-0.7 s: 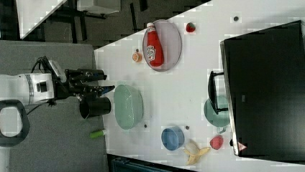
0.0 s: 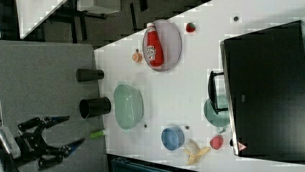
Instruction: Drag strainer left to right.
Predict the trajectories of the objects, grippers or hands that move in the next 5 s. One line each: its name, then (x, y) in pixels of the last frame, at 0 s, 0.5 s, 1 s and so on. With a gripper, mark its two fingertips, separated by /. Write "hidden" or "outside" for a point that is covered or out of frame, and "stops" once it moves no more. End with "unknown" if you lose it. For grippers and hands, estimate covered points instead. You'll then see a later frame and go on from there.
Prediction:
green oval strainer: (129, 107) (129, 107) (129, 107) (129, 107) (130, 107) (132, 107) (135, 104) (140, 102) (151, 100) (164, 99) (178, 100)
black robot gripper: (70, 117)/(85, 139) (90, 111)/(98, 129) (106, 106)/(112, 123) (121, 102)/(124, 118) (127, 100)/(130, 117) (134, 99)/(136, 115) (138, 96)/(140, 113) (144, 92)/(145, 110) (157, 91)/(157, 110) (172, 89)/(171, 110) (189, 88)/(188, 111)

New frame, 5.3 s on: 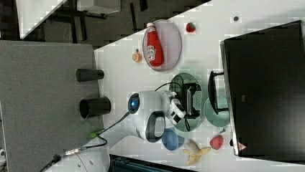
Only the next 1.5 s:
black robot gripper: (200, 88)/(199, 113) (188, 91)/(190, 112) (143, 99)/(154, 119) (88, 105)/(110, 126)

